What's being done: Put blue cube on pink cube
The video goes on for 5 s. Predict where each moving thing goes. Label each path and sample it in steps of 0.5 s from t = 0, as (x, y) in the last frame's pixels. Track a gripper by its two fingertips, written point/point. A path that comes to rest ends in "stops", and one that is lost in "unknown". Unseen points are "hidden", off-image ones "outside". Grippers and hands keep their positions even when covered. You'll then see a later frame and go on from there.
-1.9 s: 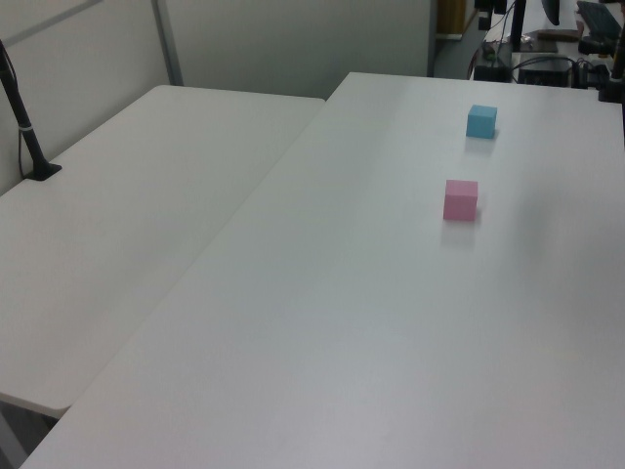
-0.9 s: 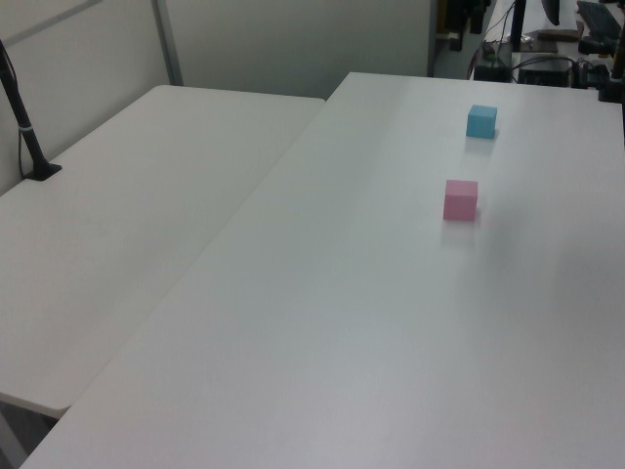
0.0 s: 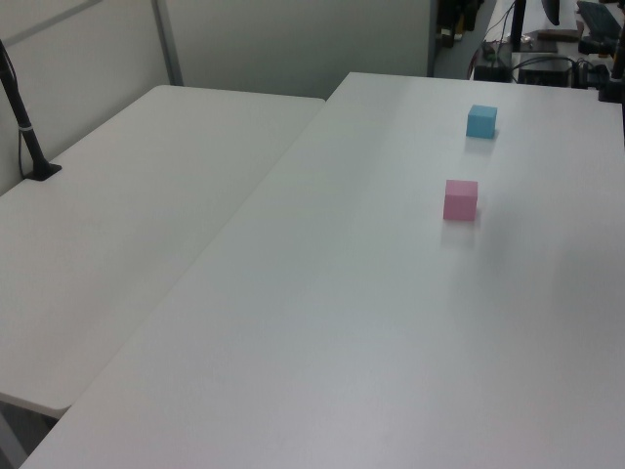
gripper: (467, 32)/(448, 48) (470, 28)/(449, 46) (473, 27)/(453, 45) (472, 41)/(456, 56) (472, 44)/(461, 59) (472, 45)/(461, 60) (473, 44)/(462, 58) (499, 31)/(493, 45) (504, 54)/(494, 69) (515, 65)/(505, 81) (507, 83)/(496, 101)

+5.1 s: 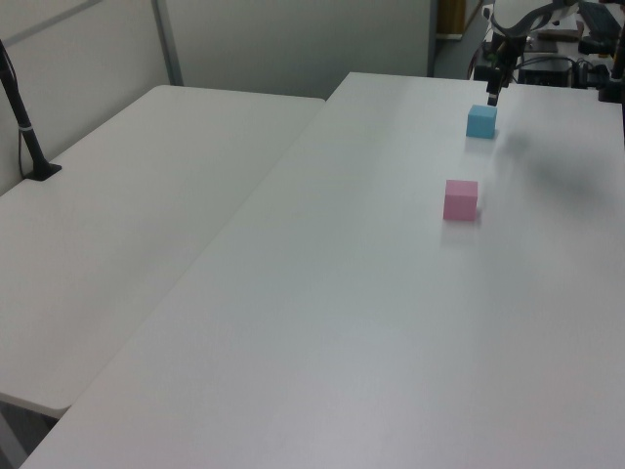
blue cube: (481, 121) (481, 121) (482, 121) (482, 119) (477, 108) (469, 79) (458, 72) (459, 82) (464, 109) (473, 148) (473, 164)
gripper: (504, 88)/(493, 105) (496, 96)/(484, 114) (497, 103)/(485, 121) (495, 109)/(487, 121) (490, 100)/(482, 111) (482, 70)/(475, 80) (468, 58)/(460, 66) (472, 70)/(466, 78) (473, 90)/(468, 99) (485, 136)/(481, 146) (481, 150)/(478, 161)

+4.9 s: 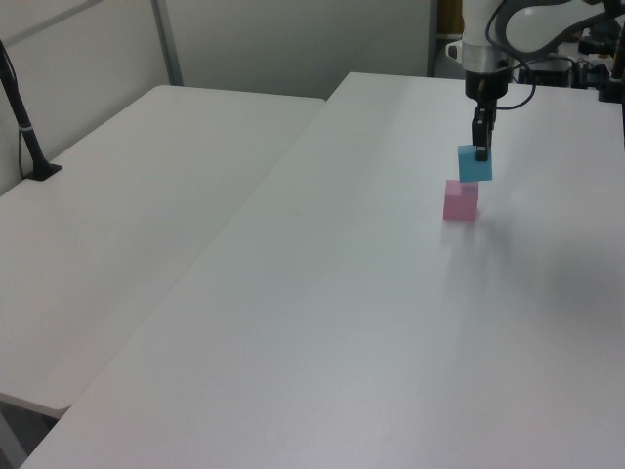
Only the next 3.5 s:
blue cube: (475, 163) (470, 167) (469, 169) (471, 175) stops
gripper: (485, 150)/(482, 160) (479, 153)/(475, 164) (480, 156)/(475, 168) (482, 150)/(474, 168) (478, 133)/(467, 154) (497, 40)/(478, 54) (506, 8)/(488, 20) (503, 11)/(488, 25)

